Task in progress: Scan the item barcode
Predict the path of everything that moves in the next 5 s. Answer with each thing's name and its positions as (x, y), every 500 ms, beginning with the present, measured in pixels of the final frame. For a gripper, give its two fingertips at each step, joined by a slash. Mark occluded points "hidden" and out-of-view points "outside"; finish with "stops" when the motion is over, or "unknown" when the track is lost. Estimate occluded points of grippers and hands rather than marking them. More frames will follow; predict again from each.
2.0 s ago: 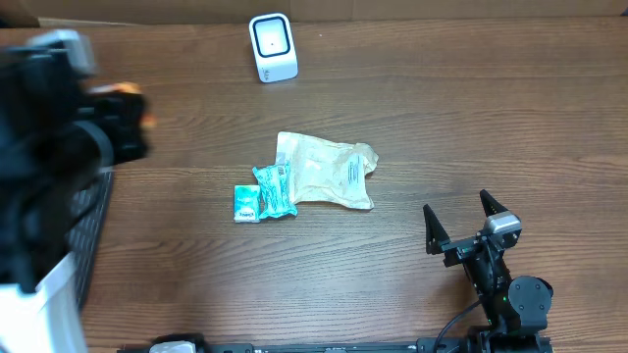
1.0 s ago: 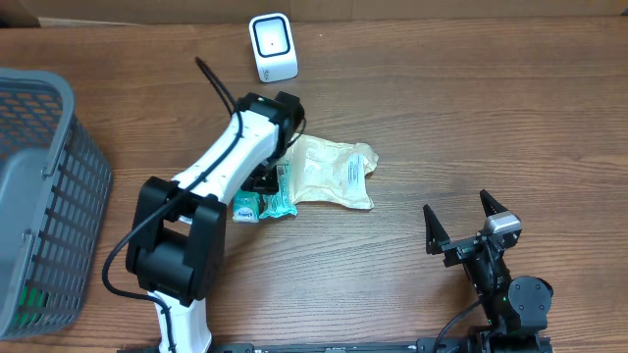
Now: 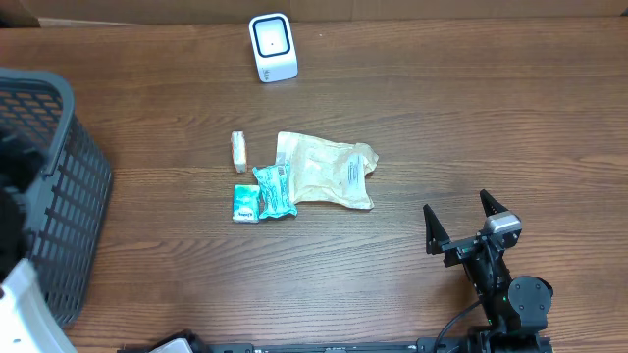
jar with green lid: hidden (30, 304) (30, 304) hidden hidden hidden hidden hidden (4, 217) (13, 99) (106, 142)
robot's left gripper: outside outside outside/(6, 261) (6, 325)/(34, 272) (11, 325)/(39, 273) (20, 322)/(43, 275) (21, 302)/(33, 276) (21, 294)/(33, 267) outside outside (97, 148)/(126, 131)

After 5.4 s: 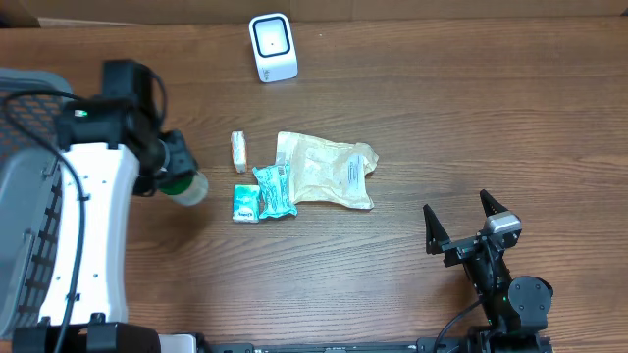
jar with green lid: (185, 185) (205, 198) (216, 205) stops
robot's left gripper: (159, 179)/(185, 169) (182, 199)/(207, 192) (194, 199)/(219, 194) (192, 201)/(216, 196) (188, 207)/(227, 198) (106, 124)/(170, 110) outside/(12, 104) outside stops

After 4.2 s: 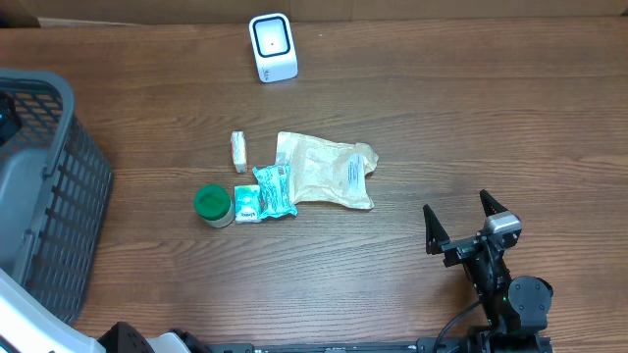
beige snack pouch: (326, 171) (326, 171) (326, 171) (326, 171) (326, 171) (326, 171) (326, 170) (336, 166) (390, 163) (436, 168) (423, 196)
robot's right gripper: (428, 208)/(479, 193) (428, 208)/(479, 193) (425, 209)/(473, 194) (418, 190)/(462, 172) (381, 163)/(407, 160) (349, 176)/(370, 184) (349, 179)/(360, 185) (363, 186)/(363, 186) (424, 161)/(424, 161) (431, 152)/(431, 152) (358, 177)/(363, 174)

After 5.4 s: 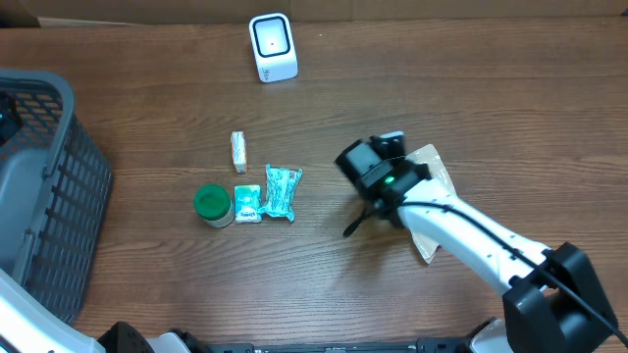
beige snack pouch: (419, 200) (419, 200) (419, 200) (419, 200) (435, 199) (441, 199) (412, 193) (384, 188) (380, 191) stops
robot's left gripper: outside/(1, 106) outside/(7, 109) outside/(18, 94) (52, 114)/(87, 71) (69, 111)/(103, 71) (83, 104)/(105, 78) (94, 104)/(113, 84) (138, 103)/(158, 89) (206, 101)/(222, 95) (284, 114)/(284, 114) (285, 104)/(285, 104)
robot's right gripper: (389, 190)/(422, 182) (393, 199)/(431, 194) (385, 207)/(424, 194) (395, 223)/(432, 203) (421, 211)/(449, 202) (433, 216)/(433, 216) (360, 181)/(360, 181) (369, 192)/(369, 192) (398, 194)/(417, 205) (402, 179)/(413, 184) (323, 198)/(333, 201)

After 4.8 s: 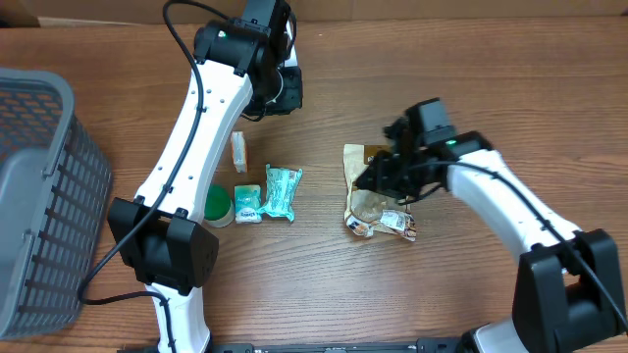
beige snack pouch: (380, 191) (381, 191) (403, 174) (419, 162) (420, 163) (414, 163) (385, 185) (367, 199) (367, 202) stops
robot's left gripper: (286, 105)/(286, 105) (285, 104)/(285, 104) (288, 104)/(288, 104) (297, 102)/(297, 102) (305, 100)/(306, 100) (307, 96)/(307, 96) (307, 97)/(307, 97) (317, 116)/(317, 116) (346, 160)/(346, 160) (352, 167)/(353, 167) (360, 171)/(360, 171)
robot's right gripper: (354, 185)/(364, 188) (323, 231)/(338, 234) (409, 218)/(426, 223) (456, 173)/(473, 180) (469, 125)/(484, 132) (448, 132)/(461, 137) (383, 146)/(398, 145) (385, 141)/(400, 144) (431, 137)/(444, 144) (422, 167)/(434, 174) (410, 195)/(419, 201)

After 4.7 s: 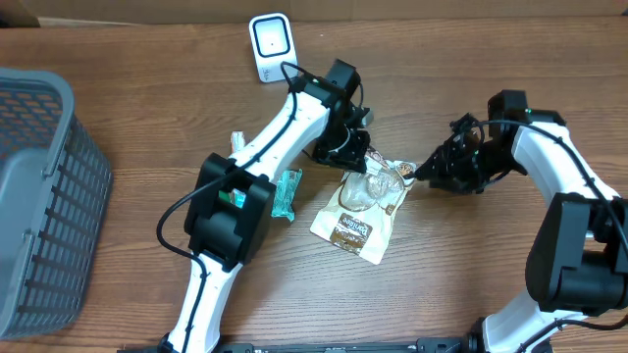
beige snack pouch: (366, 205) (368, 206) (369, 207) (368, 208) (365, 208) (382, 199) (387, 200) (387, 204) (385, 206) stops
robot's left gripper: (361, 170)/(361, 170) (356, 169)/(356, 169) (354, 180)/(354, 180) (360, 184)/(360, 184) (360, 184)/(360, 184) (362, 192)/(362, 192) stops
robot's right gripper: (417, 178)/(428, 184) (405, 204)/(415, 211) (402, 204)/(413, 212) (385, 211)/(395, 218) (379, 219)/(381, 221) (388, 188)/(390, 189) (384, 188)/(402, 199) (399, 193)/(415, 206) (398, 197)/(409, 208) (387, 206)/(392, 210) (392, 209)/(392, 209)

